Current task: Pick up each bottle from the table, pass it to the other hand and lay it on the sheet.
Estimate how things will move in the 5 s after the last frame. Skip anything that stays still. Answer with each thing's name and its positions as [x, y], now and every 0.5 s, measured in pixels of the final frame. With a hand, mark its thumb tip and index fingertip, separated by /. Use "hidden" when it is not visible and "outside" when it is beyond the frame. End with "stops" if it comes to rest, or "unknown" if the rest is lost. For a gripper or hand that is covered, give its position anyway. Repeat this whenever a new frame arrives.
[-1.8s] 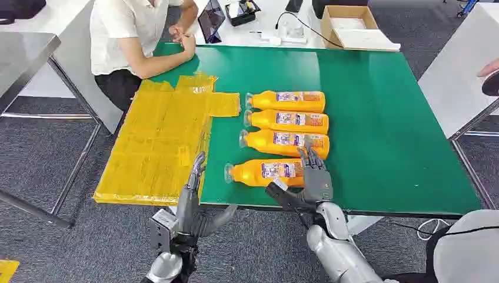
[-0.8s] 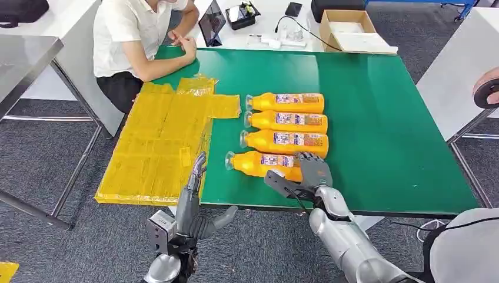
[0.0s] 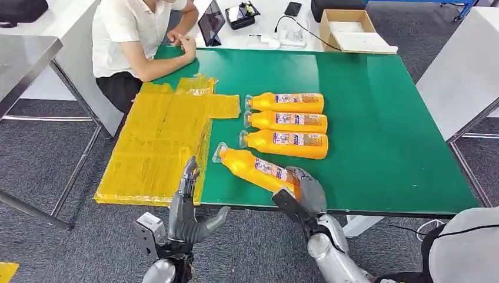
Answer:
orange detergent bottle: [260, 171] [277, 156] [255, 159] [227, 172] [213, 179] [212, 179] [209, 178] [208, 178] [178, 157] [162, 142] [167, 147]
white and black handheld device: hidden hidden hidden hidden hidden hidden hidden hidden hidden [442, 128] [412, 144]
left robot hand: [228, 207]/[193, 157] [219, 198]/[191, 163] [222, 196]/[199, 163] [225, 191]/[206, 154] [224, 190]/[205, 146] [219, 188]/[203, 146] [212, 184]/[200, 149] [211, 183]/[200, 152] [192, 165]/[164, 139] [182, 154]/[159, 126] [187, 160]/[187, 128]
right robot hand: [281, 195]/[287, 168] [287, 190]/[300, 160] [270, 191]/[283, 159] [247, 200]/[259, 165] [236, 206]/[245, 170] [234, 206]/[243, 169] [232, 206]/[242, 169] [227, 216]/[244, 162] [247, 223]/[263, 165] [258, 227]/[271, 167] [253, 229]/[261, 168]
human hand with red bracelet on the right: outside outside outside outside outside outside outside outside outside [445, 95]/[420, 97] [410, 115]/[386, 118]

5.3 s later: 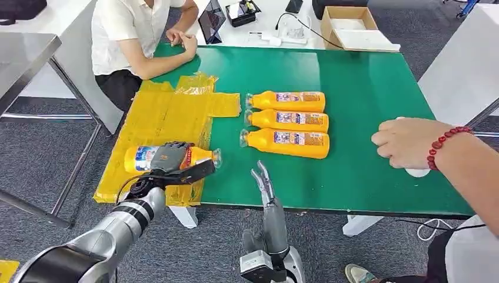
orange detergent bottle: [170, 159] [168, 161] [168, 161] [168, 161] [170, 150] [177, 99] [186, 76] stops
orange detergent bottle: [287, 143] [287, 143] [291, 145] [294, 157] [294, 170] [294, 170] [292, 168] [292, 166] [290, 163] [287, 161] [281, 159]
white and black handheld device: [412, 147] hidden hidden hidden [494, 78] [480, 70] [467, 71] [457, 85] [463, 83] [469, 81] [473, 80]
left robot hand: [189, 168]/[192, 144] [201, 169]/[193, 132] [202, 157]/[183, 121] [187, 155]/[164, 120] [171, 166]/[152, 126] [184, 171]/[155, 127] [197, 170]/[167, 124] [201, 168]/[175, 123] [207, 166]/[182, 122] [212, 163]/[188, 120] [218, 164]/[194, 122]
right robot hand: [246, 231]/[253, 171] [245, 230]/[250, 171] [237, 238]/[247, 177] [258, 226]/[276, 174] [295, 202]/[319, 163] [311, 197]/[328, 158] [313, 186]/[329, 146] [310, 184]/[326, 145] [307, 183]/[321, 148] [304, 183]/[316, 152] [298, 184]/[308, 155]
human hand (seated person's right) on the left: [186, 36]/[181, 34] [208, 60]/[209, 63] [243, 108]/[247, 118] [250, 135]/[253, 150] [234, 134]/[235, 149] [206, 94]/[214, 104] [214, 73]/[219, 83] [214, 95]/[213, 104] stops
human hand (seated person's left) on the right: [167, 32]/[172, 43] [170, 35]/[175, 45] [170, 38]/[175, 45] [169, 38]/[175, 45] [168, 38]/[175, 45] [163, 33]/[171, 40] [152, 8]/[156, 16] [150, 4]/[147, 12] [147, 3]/[142, 11] [145, 2]/[138, 10] [143, 2]/[135, 9]
human hand with red bracelet on the right: [407, 120]/[382, 126] [478, 78]/[447, 91] outside outside [495, 85]/[480, 66] [474, 80]/[460, 62] [458, 82]/[446, 66] [450, 95]/[440, 81] [457, 87]/[443, 80] [463, 80]/[447, 79] [469, 74]/[450, 78]

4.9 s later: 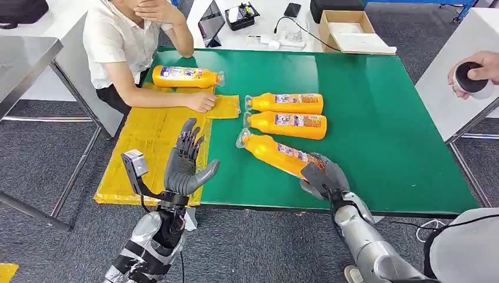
orange detergent bottle: [285, 159] [264, 162] [243, 166] [222, 170] [211, 172] [207, 172] [201, 172] [199, 173] [162, 147] [160, 156] [170, 157]
white and black handheld device: [473, 80] hidden hidden hidden hidden hidden hidden hidden [446, 141] [402, 143] [445, 128]
left robot hand: [217, 162]/[193, 119] [221, 172]/[197, 133] [225, 182]/[201, 146] [228, 192]/[204, 160] [226, 183]/[207, 145] [224, 181]/[203, 144] [215, 179]/[195, 146] [216, 187]/[189, 150] [178, 163]/[148, 133] [176, 166]/[171, 138] [188, 164]/[184, 136]
right robot hand: [302, 183]/[312, 154] [281, 190]/[292, 159] [260, 196]/[271, 163] [239, 203]/[251, 168] [225, 206]/[237, 170] [221, 207]/[234, 171] [217, 208]/[232, 170] [219, 213]/[232, 164] [265, 210]/[262, 164] [261, 210]/[251, 163] [258, 213]/[246, 166]
human hand (seated person's right) on the left: [214, 97]/[213, 106] [214, 96]/[213, 105] [214, 95]/[213, 104] [214, 95]/[213, 103] [214, 95]/[213, 103] [214, 95]/[213, 103] [214, 95]/[213, 103] [214, 95]/[213, 103] [215, 95]/[214, 103] [215, 92]/[212, 100] [246, 104]/[240, 114]
human hand with red bracelet on the right: [469, 74]/[450, 78] outside outside outside outside outside outside outside [446, 109]/[419, 113] [400, 116]/[375, 119] [445, 97]/[417, 101]

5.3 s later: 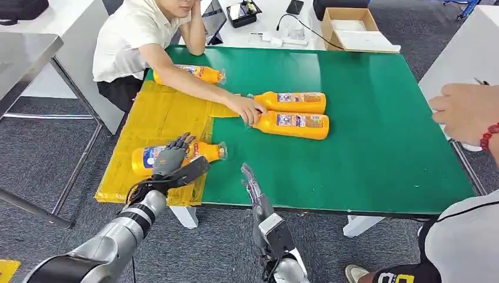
orange detergent bottle: [176, 157] [179, 158] [180, 150] [180, 124] [182, 92] stops
orange detergent bottle: [289, 124] [288, 154] [287, 171] [287, 171] [287, 171] [287, 168] [285, 168] [283, 166] [274, 162] [259, 154] [234, 161]
white and black handheld device: [470, 120] hidden hidden [487, 49] [465, 66] [451, 88] [447, 92] [453, 86] [496, 72] hidden hidden
left robot hand: [195, 163]/[192, 134] [207, 159]/[189, 120] [205, 165]/[172, 122] [186, 182]/[140, 145] [186, 179]/[138, 143] [199, 172]/[157, 136] [212, 174]/[176, 139] [223, 178]/[195, 140] [225, 183]/[199, 145] [229, 195]/[206, 154] [230, 188]/[211, 146]
right robot hand: [256, 215]/[242, 167] [258, 214]/[253, 168] [269, 210]/[280, 167] [295, 202]/[324, 162] [315, 194]/[337, 153] [311, 186]/[323, 146] [302, 185]/[315, 153] [299, 182]/[311, 154] [294, 183]/[304, 156] [275, 186]/[287, 153] [253, 193]/[263, 157]
human hand (seated person's right) on the left: [265, 111]/[257, 122] [263, 139]/[252, 150] [246, 148]/[238, 159] [214, 123]/[215, 134] [213, 91]/[214, 101] [214, 102]/[211, 112] [216, 118]/[212, 125] stops
human hand with red bracelet on the right: [473, 86]/[443, 90] outside outside [493, 56]/[468, 42] [467, 74]/[442, 63] [453, 98]/[430, 87] [444, 103]/[426, 92] [451, 94]/[436, 86] [498, 64]/[483, 72] outside outside

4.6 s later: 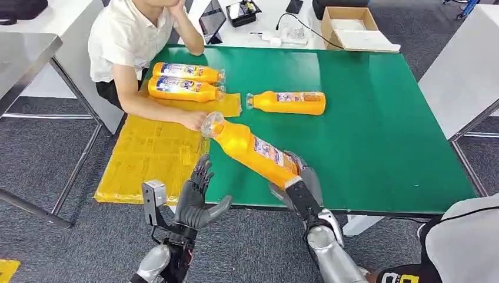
orange detergent bottle: [256, 152] [228, 164] [210, 170] [206, 168] [199, 162] [179, 141] [172, 129] [181, 148] [186, 159] stops
orange detergent bottle: [287, 102] [287, 102] [287, 102] [287, 102] [287, 102] [287, 102] [288, 103] [289, 119] [289, 138] [290, 151] [290, 165]
white and black handheld device: hidden hidden hidden hidden hidden [437, 113] [420, 123] [412, 138] [412, 143] hidden hidden
left robot hand: [230, 198]/[207, 156] [230, 186]/[211, 143] [227, 177]/[213, 138] [221, 173]/[211, 142] [213, 166]/[202, 143] [198, 142]/[166, 134] [183, 142]/[173, 113] [190, 159]/[192, 130] [199, 163]/[199, 136] [209, 156]/[201, 125] [219, 149]/[203, 114]
right robot hand: [271, 186]/[284, 152] [248, 195]/[257, 158] [231, 202]/[240, 160] [225, 206]/[237, 159] [223, 208]/[235, 157] [242, 206]/[240, 158] [252, 204]/[243, 158] [247, 206]/[234, 156] [241, 208]/[231, 155] [238, 211]/[233, 156] [235, 214]/[236, 158]
human hand (seated person's right) on the left: [213, 118]/[209, 126] [215, 118]/[210, 125] [221, 114]/[217, 121] [232, 104]/[231, 112] [245, 95]/[245, 104] [263, 96]/[255, 105] [272, 94]/[260, 106] [271, 109]/[259, 122] [268, 127]/[257, 141] [262, 137]/[254, 151] [256, 146]/[251, 160]
human hand with red bracelet on the right: outside outside outside outside outside [446, 81]/[418, 83] [423, 93]/[397, 96] [407, 113]/[382, 117] [405, 120]/[379, 125] outside outside

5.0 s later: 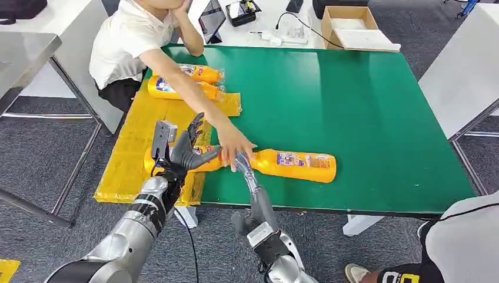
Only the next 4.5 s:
orange detergent bottle: [189, 159] [181, 152] [177, 113] [177, 106] stops
white and black handheld device: hidden hidden [491, 56] [465, 66] [451, 63] [445, 73] [436, 84] [431, 84] [439, 73] [447, 62]
left robot hand: [219, 149]/[203, 114] [214, 158]/[188, 120] [205, 178]/[169, 134] [203, 184]/[166, 137] [214, 182]/[179, 134] [230, 182]/[199, 128] [236, 182]/[206, 128] stops
right robot hand: [235, 214]/[236, 158] [221, 228]/[245, 159] [301, 198]/[323, 159] [320, 199]/[344, 162] [318, 192]/[339, 151] [314, 179]/[332, 139] [309, 176]/[325, 144] [308, 177]/[322, 147] [308, 177]/[320, 149] [307, 177]/[318, 150]
human hand (seated person's right) on the left: [256, 146]/[251, 160] [215, 147]/[213, 159] [209, 112]/[206, 125] [207, 103]/[206, 116] [182, 141]/[179, 152] stops
human hand (seated person's left) on the right: [172, 9]/[181, 1] [166, 5]/[165, 0] [164, 5]/[161, 0] [163, 5]/[160, 0] [161, 7]/[158, 1] [161, 10]/[162, 2] stops
human hand with red bracelet on the right: outside outside [496, 63]/[473, 48] [462, 75]/[439, 62] [449, 73]/[426, 59] [443, 84]/[419, 72] [433, 95]/[414, 85] [428, 94]/[415, 85] [438, 78]/[421, 73] [448, 62]/[428, 62]

